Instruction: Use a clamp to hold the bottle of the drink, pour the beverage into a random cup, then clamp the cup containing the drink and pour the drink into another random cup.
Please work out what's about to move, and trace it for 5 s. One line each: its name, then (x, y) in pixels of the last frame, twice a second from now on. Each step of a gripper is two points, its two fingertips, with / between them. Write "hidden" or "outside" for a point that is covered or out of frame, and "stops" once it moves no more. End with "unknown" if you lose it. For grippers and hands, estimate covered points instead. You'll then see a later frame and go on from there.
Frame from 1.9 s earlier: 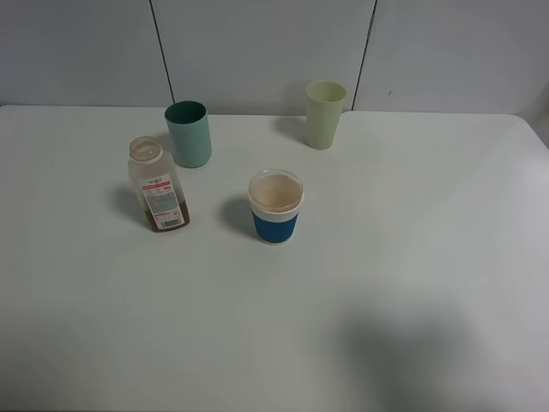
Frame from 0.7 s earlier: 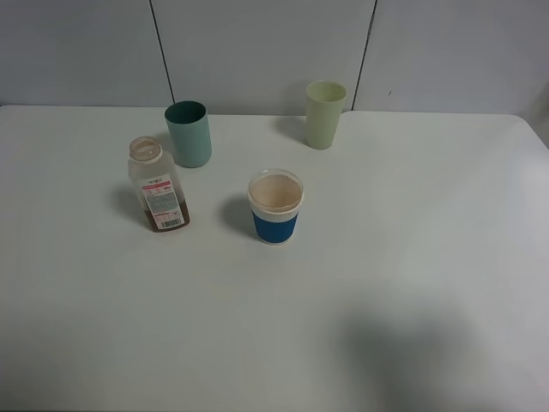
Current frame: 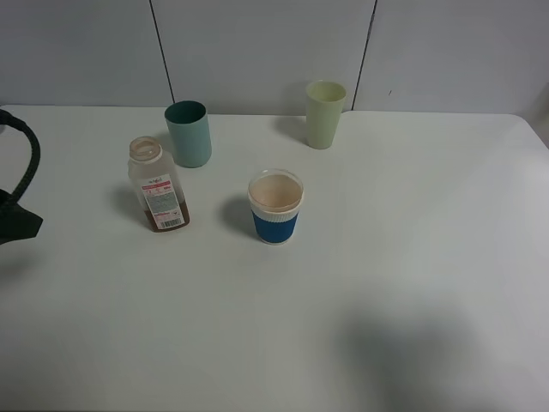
clear plastic drink bottle: (159, 185) (159, 185) (159, 185) (159, 185) (159, 185) (159, 185) (163, 185) (148, 171) (108, 142) (103, 138) (129, 130)
left gripper: (42, 221)/(40, 217) (68, 232)/(66, 228) (105, 231)/(98, 224) (149, 222)/(136, 208) (174, 225)/(137, 192) (184, 211)/(142, 180) (173, 203)/(144, 179) (161, 188)/(130, 167) (131, 159)/(92, 145) (124, 161)/(84, 135) (147, 154)/(111, 121)

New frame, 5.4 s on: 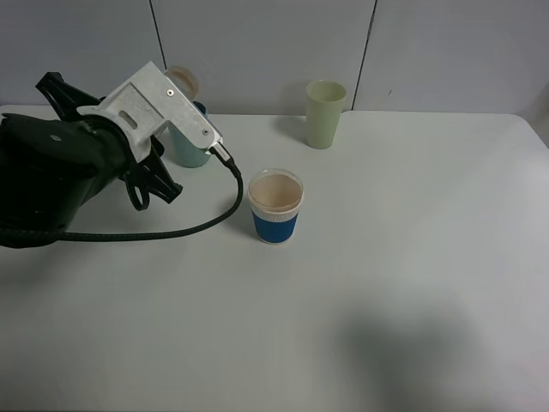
clear plastic drink bottle: (148, 124) (172, 131) (187, 149) (197, 163) (202, 160) (207, 152) (214, 144) (220, 139) (220, 137) stops
left gripper: (164, 149)/(130, 112) (186, 157)/(155, 116) (198, 174)/(172, 130) (203, 189)/(184, 141) (205, 186)/(191, 136) (206, 179)/(198, 129) (207, 173)/(207, 124) (208, 169)/(215, 120) stops

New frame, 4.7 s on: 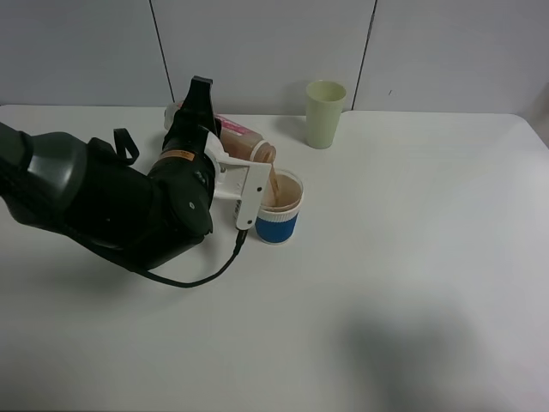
clear plastic drink bottle: (220, 136) (220, 133) (227, 127) (236, 122) (244, 116) (253, 111) (260, 123) (249, 122) (210, 112) (132, 80) (103, 86)
left gripper: (208, 167)/(217, 119) (207, 164)/(220, 117) (209, 157)/(228, 112) (215, 150)/(237, 110) (221, 143)/(246, 107) (226, 136)/(255, 104) (230, 144)/(262, 118) (224, 149)/(241, 110) (215, 138)/(186, 96) (150, 100)/(109, 77) (126, 104)/(80, 89)

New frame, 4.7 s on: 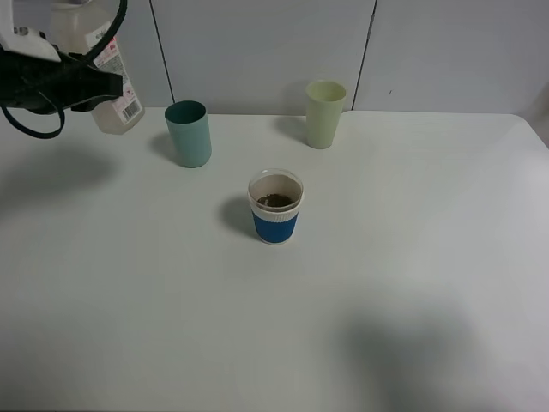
clear plastic drink bottle: (98, 66) (107, 101) (117, 137) (130, 158) (142, 169) (146, 171) (146, 175) stops
left gripper: (122, 83)/(75, 69) (129, 120)/(85, 104) (136, 158)/(95, 140) (146, 178)/(110, 159) (157, 187)/(125, 167) (161, 188)/(129, 167) (160, 193)/(130, 171) (160, 197)/(130, 174) (170, 203)/(125, 171) (172, 214)/(115, 175) (147, 194)/(87, 159)

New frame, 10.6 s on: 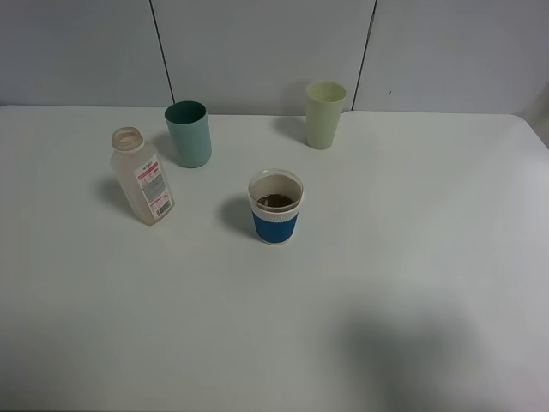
right gripper: outside outside outside (381, 202)/(378, 193) (339, 236)/(336, 228) (319, 247)/(317, 240) (302, 250)/(301, 244) (281, 255)/(296, 230) (263, 257)/(300, 207) (253, 252)/(290, 204) (248, 246)/(283, 202)

